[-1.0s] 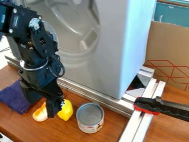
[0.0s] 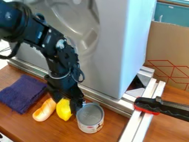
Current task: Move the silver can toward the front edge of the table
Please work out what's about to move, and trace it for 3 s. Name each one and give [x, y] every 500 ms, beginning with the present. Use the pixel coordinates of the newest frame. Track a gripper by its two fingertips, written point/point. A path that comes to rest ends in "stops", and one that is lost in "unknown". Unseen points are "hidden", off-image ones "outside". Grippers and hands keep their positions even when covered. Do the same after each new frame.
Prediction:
silver can: [90, 118] [90, 118] [90, 118] [91, 125] [91, 138] [89, 141] [88, 141]
black robot gripper: [57, 102]/[74, 113] [70, 102]/[87, 112] [79, 105]/[95, 118] [78, 115]/[95, 127] [77, 131]/[95, 141] [66, 137]/[85, 141] [58, 129]/[78, 141]

